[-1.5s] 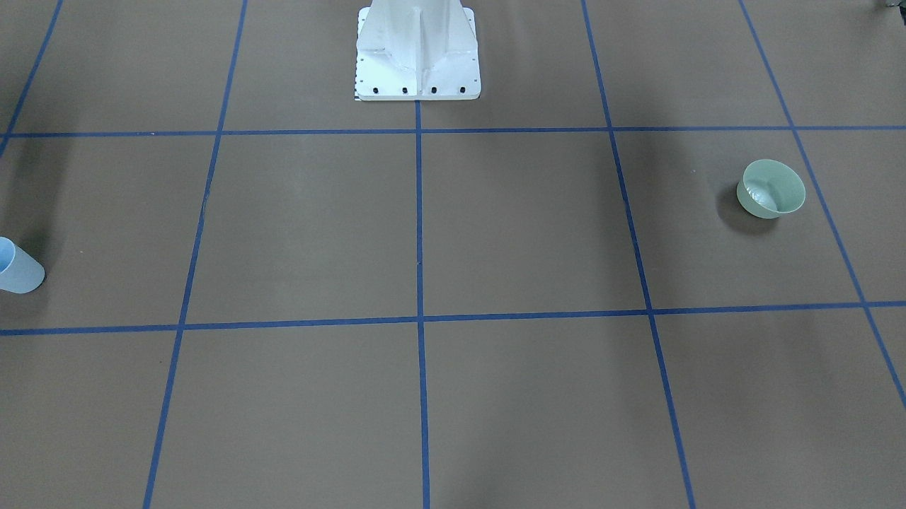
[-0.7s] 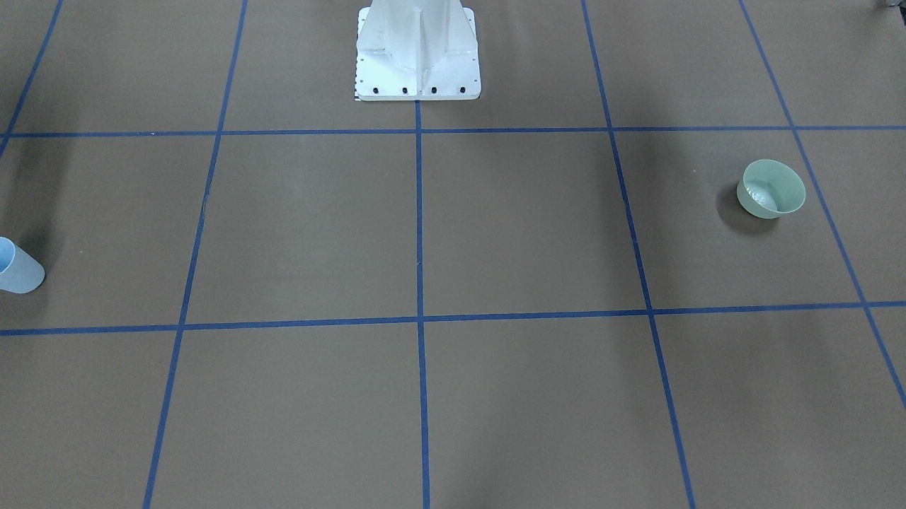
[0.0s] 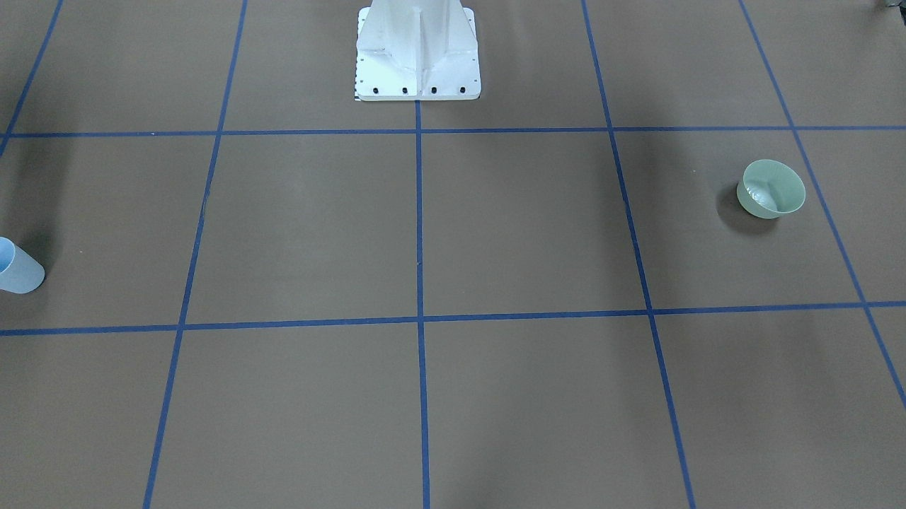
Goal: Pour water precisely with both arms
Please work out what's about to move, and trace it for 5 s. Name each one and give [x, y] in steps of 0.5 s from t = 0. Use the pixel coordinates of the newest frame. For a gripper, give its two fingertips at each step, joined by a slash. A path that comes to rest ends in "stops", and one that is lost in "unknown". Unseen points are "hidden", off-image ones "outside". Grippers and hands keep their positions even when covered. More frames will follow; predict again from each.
pale green bowl: [770, 189] [770, 189] [770, 189] [769, 189] [767, 189] [766, 188] [731, 196] [653, 215] [575, 234] [514, 252] [464, 271]
robot's left gripper: outside outside [867, 194]/[825, 194] [832, 185]/[793, 184] [817, 189]/[778, 188] [797, 195]/[785, 195] [772, 182]/[771, 182] [746, 197]/[745, 197] [633, 221]/[632, 221] [503, 248]/[502, 249] [453, 266]/[452, 266]

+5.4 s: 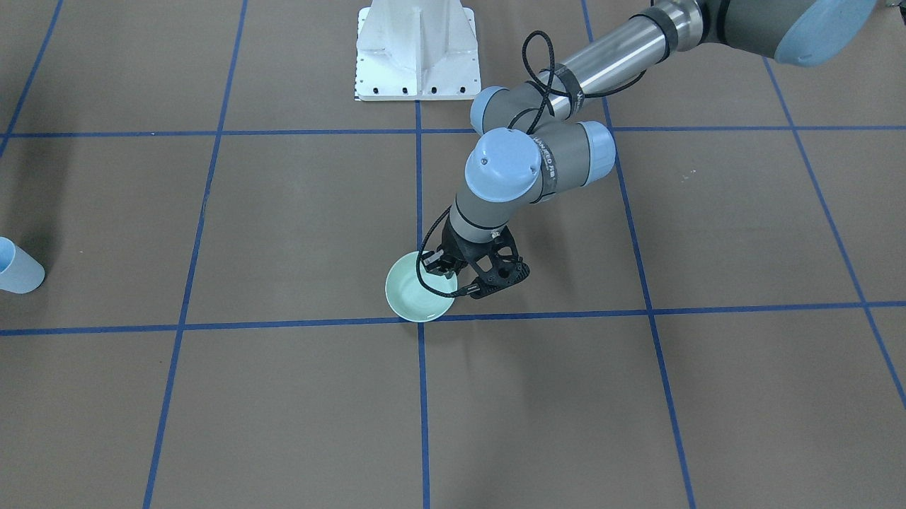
robot's left gripper: [451, 272]/[447, 274] [472, 272]/[434, 286] [500, 256]/[448, 273] [526, 236]/[472, 252] [541, 234]/[489, 251] [549, 234]/[498, 251] stops
robot's right gripper: outside outside outside outside outside [29, 217]/outside [41, 248]/outside [31, 263]/outside [36, 272]/outside [40, 278]/outside [43, 283]/outside

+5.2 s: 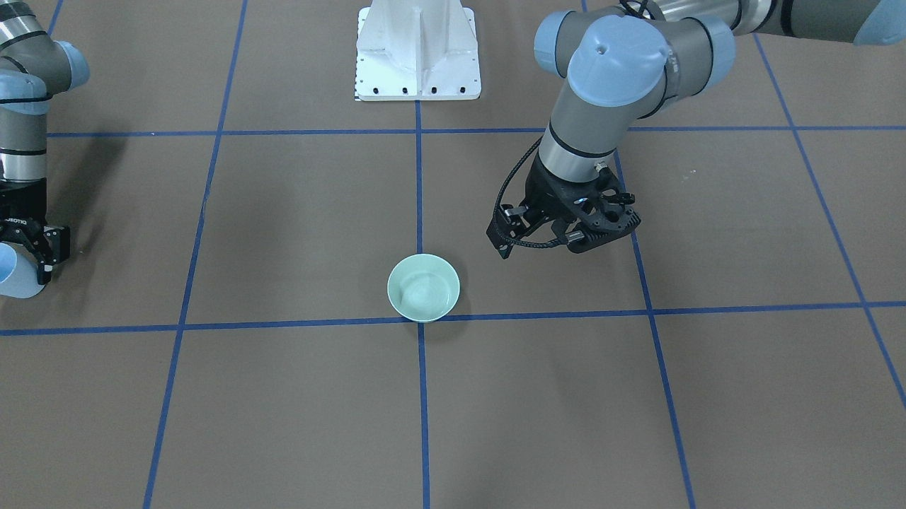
light blue cup: [13, 270] [7, 274] [4, 280] [10, 289] [24, 297] [124, 298] [216, 286] [298, 259] [338, 252] [364, 253] [390, 253]
robot's left gripper: [554, 235]/[504, 253] [554, 235]/[504, 253] [553, 234]/[503, 252] [553, 234]/[503, 251] [633, 238]/[578, 247] [728, 250]/[670, 256] [772, 252]/[713, 256] [790, 254]/[730, 259] [792, 255]/[733, 261] stops
robot's right gripper: [42, 284]/outside [30, 286]/outside [22, 289]/outside [15, 297]/outside [43, 305]/outside [137, 308]/[81, 324] [259, 287]/[212, 310] [332, 255]/[294, 280] [365, 238]/[330, 261] [373, 223]/[345, 247] [384, 241]/[360, 266]

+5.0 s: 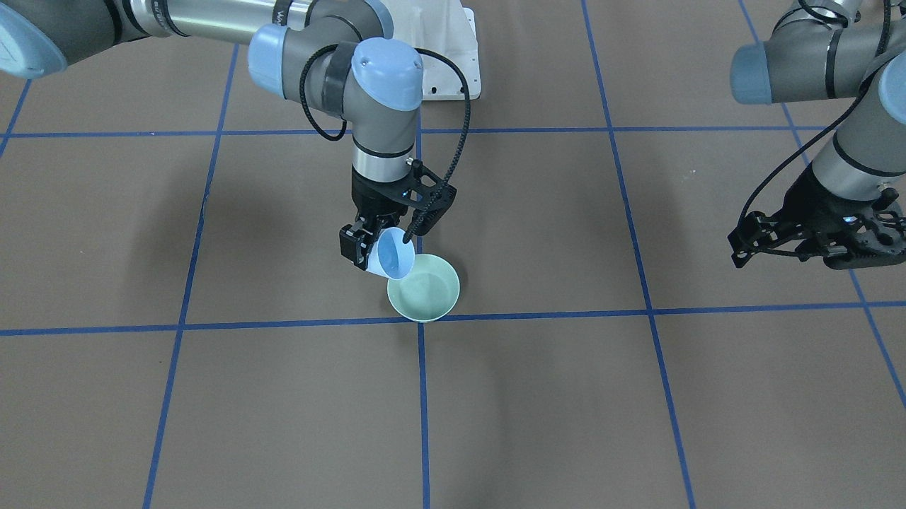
light blue cup: [391, 253] [386, 254] [381, 256] [374, 253] [373, 251] [375, 250] [363, 249] [270, 251] [182, 256] [99, 266] [17, 275]
robot's left gripper: [796, 257]/[737, 262] [800, 260]/[741, 265] [801, 268]/[743, 273] [802, 273]/[744, 278] [802, 274]/[744, 279] [802, 274]/[744, 280] [803, 275]/[745, 281] [802, 274]/[744, 280] [801, 272]/[742, 277] stops
robot's right gripper: [385, 241]/[361, 266] [387, 246]/[366, 272] [379, 245]/[365, 271] [370, 240]/[361, 265] [366, 239]/[359, 264] [373, 236]/[366, 261] [374, 240]/[356, 263] [324, 240]/[283, 260] [172, 255]/[112, 265] [67, 268]/[9, 267] [39, 284]/outside

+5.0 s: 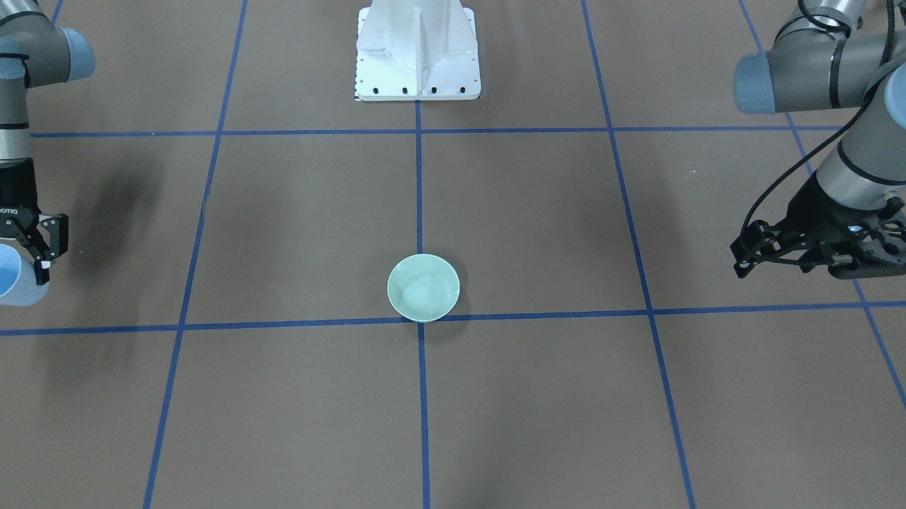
light blue cup: [14, 276] [25, 276] [37, 276] stops
robot's left gripper: [799, 269]/[739, 273] [798, 268]/[739, 272] [799, 268]/[739, 271] [799, 267]/[740, 270] [798, 266]/[738, 270] [782, 265]/[724, 270] [660, 256]/[606, 263] [516, 240]/[465, 251] [486, 258]/[438, 267] [479, 270]/[434, 279] [470, 279]/[441, 285]
robot's right gripper: [39, 284]/outside [54, 286]/[5, 285] [65, 281]/[17, 281] [74, 270]/[10, 271] [70, 236]/[5, 240] [23, 233]/outside outside outside outside stops

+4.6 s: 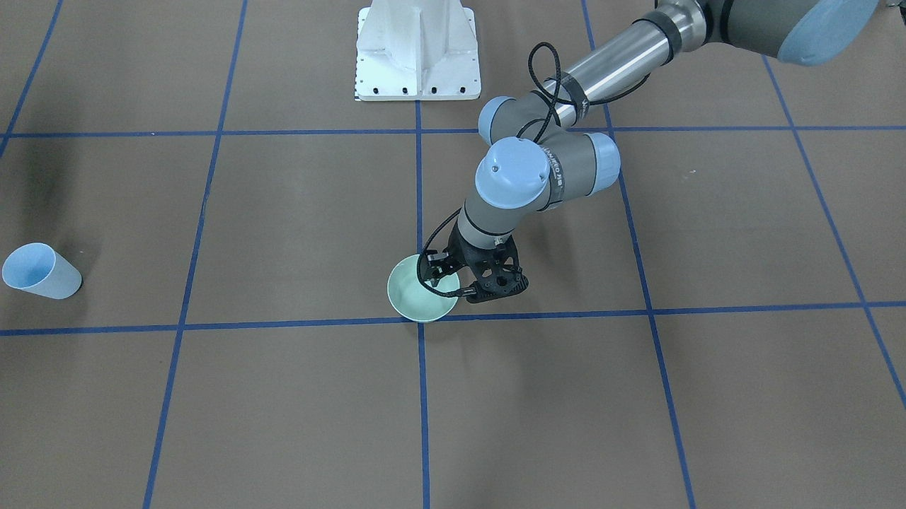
pale green bowl: [423, 287] [419, 289] [414, 290] [471, 289] [569, 277] [634, 254] [699, 231] [743, 216] stops
robot's left gripper: [478, 272]/[432, 281] [467, 279]/[442, 284] [443, 281]/[442, 281] [474, 290]/[473, 290] [628, 271]/[627, 271] [735, 236]/[734, 236] [761, 216]/[760, 216] [776, 213]/[764, 213] [837, 213]/[790, 210] [896, 222]/[839, 217] outside

